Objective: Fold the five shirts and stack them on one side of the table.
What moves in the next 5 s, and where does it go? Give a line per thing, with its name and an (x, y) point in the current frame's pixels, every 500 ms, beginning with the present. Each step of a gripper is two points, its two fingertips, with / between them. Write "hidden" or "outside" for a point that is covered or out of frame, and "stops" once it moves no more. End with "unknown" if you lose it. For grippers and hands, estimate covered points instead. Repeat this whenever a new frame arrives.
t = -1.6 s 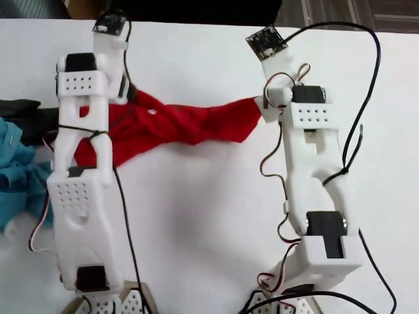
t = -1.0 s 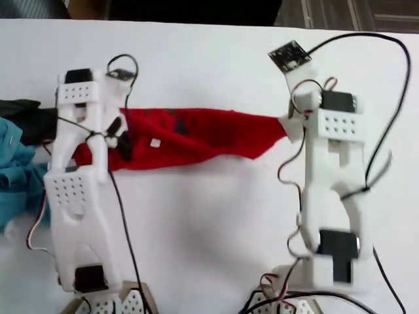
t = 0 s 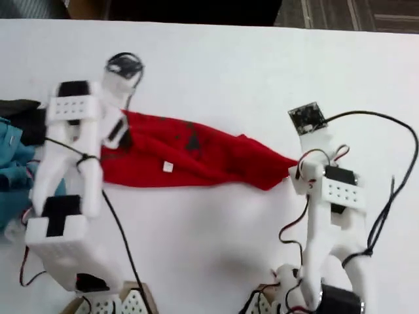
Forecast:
red shirt: (172, 152) (170, 151) (168, 150) (167, 149) (167, 148) (167, 147) (167, 147) (167, 147) (167, 147) (166, 144) (174, 143)
left gripper: (130, 149)/(122, 147) (138, 140)/(131, 138) (146, 130)/(139, 129) (150, 123)/(144, 121) (149, 119)/(143, 117) (149, 118)/(142, 116) (160, 120)/(145, 116) (164, 125)/(142, 116) (165, 130)/(152, 124) (156, 118)/(151, 116) (126, 116)/(120, 114)
right gripper: (297, 168)/(304, 166) (287, 172)/(295, 169) (277, 175)/(286, 172) (271, 177)/(281, 173) (271, 177)/(281, 173) (271, 177)/(281, 173) (271, 177)/(281, 173) (271, 177)/(281, 173) (271, 177)/(281, 173) (271, 177)/(281, 173) (290, 141)/(299, 137)

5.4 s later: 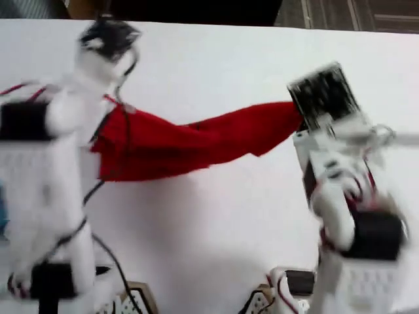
red shirt: (180, 143) (214, 160) (229, 198) (228, 216) (226, 233) (207, 195) (189, 156) (184, 152) (184, 157) (186, 163) (192, 177)
left gripper: (102, 114)/(96, 111) (60, 111)/(50, 109) (27, 126)/(12, 128) (35, 155)/(20, 157) (42, 185)/(27, 185) (54, 133)/(42, 132) (85, 76)/(77, 75) (101, 72)/(94, 71) (101, 79)/(95, 77) (99, 91)/(93, 90) (84, 132)/(77, 130)
right gripper: (305, 111)/(314, 108) (362, 122)/(371, 117) (418, 179)/(418, 174) (415, 207)/(418, 203) (410, 236)/(418, 232) (363, 133)/(374, 127) (308, 56)/(317, 51) (287, 62)/(293, 59) (278, 76)/(285, 74) (273, 92)/(283, 89) (280, 110)/(303, 105)

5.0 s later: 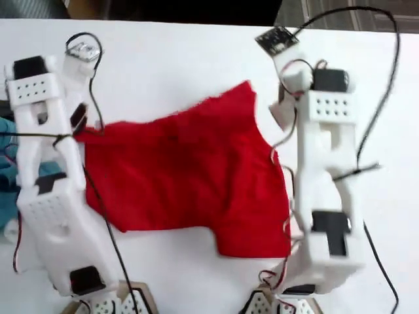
left gripper: (84, 132)/(77, 130) (86, 164)/(80, 162) (91, 174)/(84, 172) stops
right gripper: (280, 110)/(303, 105) (278, 145)/(303, 138) (235, 142)/(259, 133) (215, 146)/(239, 136) (212, 152)/(235, 140) (214, 156)/(233, 145) (217, 158)/(228, 151) (223, 154)/(230, 151) (223, 154)/(230, 151) (223, 135)/(230, 132) (223, 130)/(230, 128)

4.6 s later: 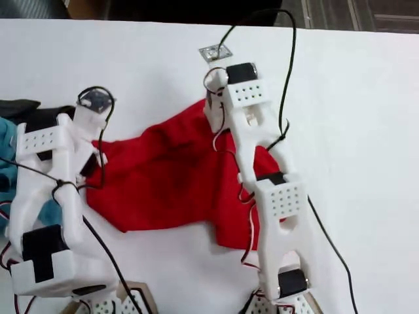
red shirt: (194, 178) (194, 178) (193, 178) (194, 179) (197, 180) (200, 187) (202, 193) (198, 195) (192, 197) (189, 198) (188, 197)
left gripper: (91, 174)/(84, 172) (91, 174)/(84, 172) (91, 174)/(84, 172) (91, 174)/(84, 172) (92, 180)/(86, 178) (94, 202)/(88, 199) (97, 218)/(90, 215) (106, 221)/(86, 212) (110, 207)/(76, 193) (103, 185)/(75, 175) (100, 176)/(83, 171)
right gripper: (223, 131)/(230, 128) (222, 130)/(230, 128) (221, 130)/(229, 127) (222, 128)/(229, 125) (244, 125)/(254, 121) (274, 151)/(291, 146) (287, 188)/(308, 182) (287, 200)/(308, 195) (283, 184)/(304, 179) (270, 154)/(292, 150) (261, 145)/(282, 141)

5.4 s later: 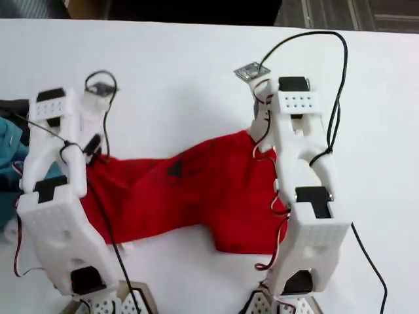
red shirt: (187, 194) (183, 186) (181, 184) (181, 184) (181, 184) (181, 182) (181, 178) (182, 180) (183, 181) (185, 181) (188, 177)
left gripper: (95, 163)/(88, 161) (94, 139)/(87, 137) (94, 139)/(77, 137) (96, 153)/(71, 150) (100, 170)/(82, 162) (97, 147)/(89, 144) (94, 128)/(87, 127) (102, 151)/(88, 146) (115, 148)/(95, 144) (129, 142)/(104, 139) (118, 124)/(91, 124)
right gripper: (261, 145)/(282, 141) (261, 145)/(282, 141) (261, 145)/(282, 141) (261, 145)/(282, 141) (261, 145)/(282, 141) (261, 145)/(282, 141) (261, 145)/(282, 141) (261, 145)/(282, 141) (253, 151)/(271, 146) (245, 157)/(261, 151) (256, 147)/(271, 142)

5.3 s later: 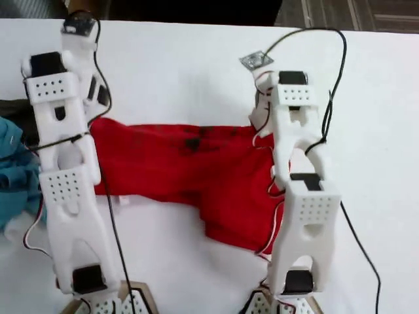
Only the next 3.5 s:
left gripper: (107, 107)/(79, 110) (111, 128)/(79, 124) (122, 172)/(91, 162) (118, 158)/(95, 151) (115, 146)/(96, 141) (114, 142)/(87, 136) (120, 164)/(91, 154) (124, 176)/(96, 165)
right gripper: (261, 136)/(277, 132) (240, 126)/(265, 120) (245, 192)/(267, 183) (260, 200)/(280, 193) (272, 206)/(290, 201) (270, 202)/(290, 198) (254, 216)/(274, 208) (259, 235)/(278, 227)

